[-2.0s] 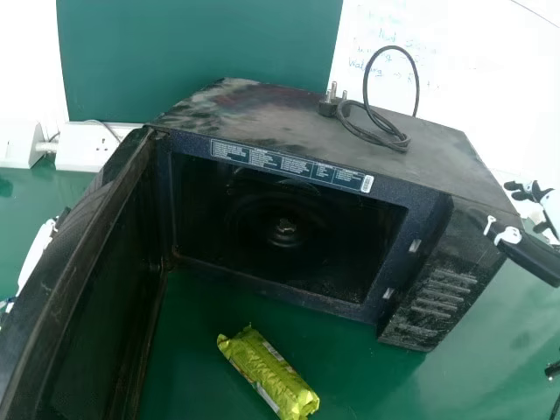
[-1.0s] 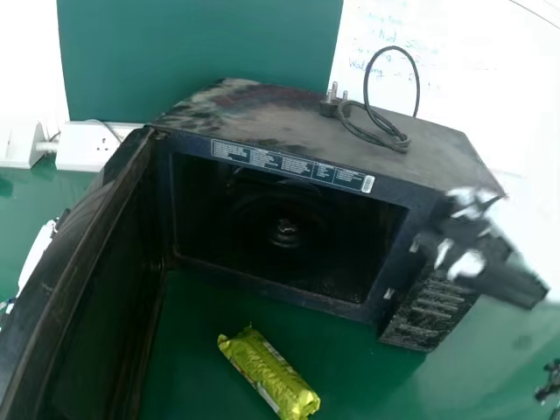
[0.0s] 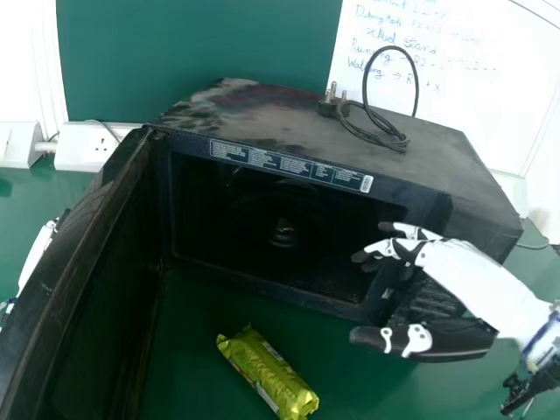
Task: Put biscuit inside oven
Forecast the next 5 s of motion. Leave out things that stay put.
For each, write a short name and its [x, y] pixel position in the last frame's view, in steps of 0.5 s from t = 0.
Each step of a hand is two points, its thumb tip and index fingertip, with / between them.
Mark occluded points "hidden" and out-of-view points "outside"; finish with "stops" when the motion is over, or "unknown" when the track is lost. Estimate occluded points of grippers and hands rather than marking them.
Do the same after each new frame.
right robot hand: [351, 335]/[353, 258] [328, 352]/[337, 279] [300, 385]/[315, 314] [283, 393]/[296, 327] [272, 383]/[288, 322] [263, 377]/[283, 323] [258, 382]/[282, 333] [256, 386]/[283, 342] [256, 388]/[283, 347] [253, 385]/[283, 350] [248, 381]/[281, 349]

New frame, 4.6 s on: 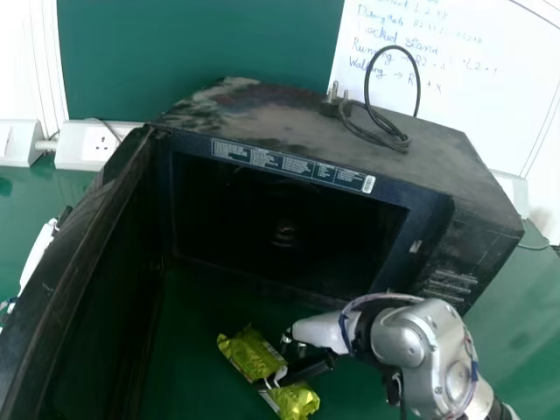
yellow-green biscuit packet: [268, 374] [268, 374] [268, 374] [268, 374] [268, 374] [268, 374] [267, 373] [268, 371] [277, 357] [286, 334] [288, 310]
right robot hand: [252, 384]/[283, 351] [248, 381]/[280, 348] [244, 379]/[278, 347] [244, 385]/[277, 347] [243, 391]/[276, 348] [245, 395]/[274, 349] [252, 387]/[272, 352] [256, 383]/[273, 351] [264, 366]/[286, 336] [274, 339]/[299, 313] [276, 314]/[302, 288]

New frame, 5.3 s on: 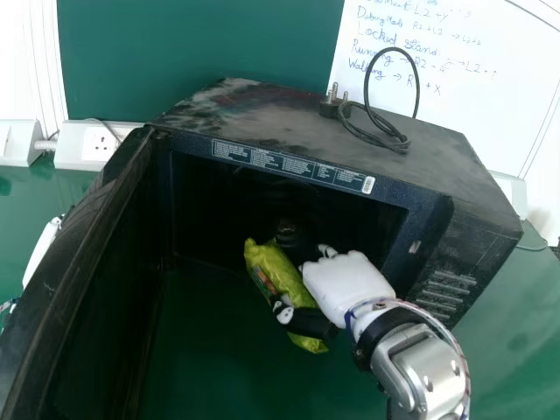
yellow-green biscuit packet: [285, 295] [286, 279] [280, 258] [270, 235] [270, 222] [273, 213] [263, 220] [256, 227] [257, 229] [257, 230] hidden
black microwave door: [87, 304] [87, 304] [87, 304] [87, 304] [87, 304] [87, 304] [87, 304] [87, 304] [87, 304] [87, 304] [133, 301]
left robot hand: [85, 276]/[99, 252] [85, 276]/[99, 251] [85, 275]/[99, 251] [86, 274]/[100, 250] [86, 275]/[100, 251] [87, 276]/[101, 252] [87, 277]/[101, 253] [87, 278]/[101, 254] [87, 278]/[101, 254] [89, 277]/[103, 252] [108, 278]/[121, 259]
right robot hand: [273, 299]/[300, 271] [275, 282]/[304, 258] [270, 262]/[299, 239] [262, 238]/[288, 217] [262, 225]/[288, 205] [265, 215]/[290, 196] [256, 222]/[294, 202] [249, 231]/[298, 208] [258, 264]/[299, 221] [295, 291]/[327, 233] [343, 284]/[371, 229]

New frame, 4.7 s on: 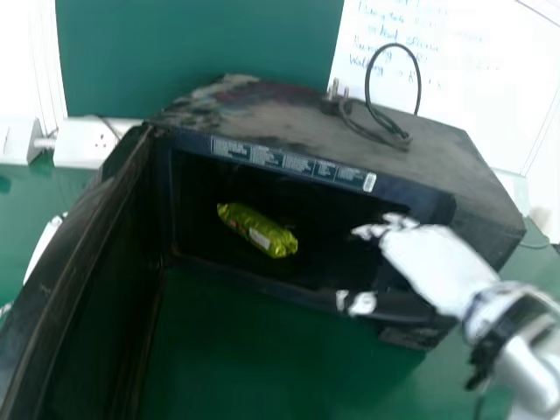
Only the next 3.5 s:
yellow-green biscuit packet: [257, 230] hidden hidden hidden [314, 239] [327, 241] hidden hidden
black microwave door: [87, 304] [164, 300] [240, 296] [285, 299] [293, 309] [304, 299] [299, 269] [293, 240]
left robot hand: [89, 276]/[103, 251] [121, 279]/[133, 264] [152, 283]/[163, 277] [171, 286]/[180, 288] [170, 290]/[178, 292] [169, 295]/[178, 293] stops
right robot hand: [317, 297]/[345, 236] [360, 276]/[388, 224] [403, 255]/[431, 211] [442, 237]/[468, 204] [478, 227]/[495, 206] [501, 223]/[511, 207] outside outside

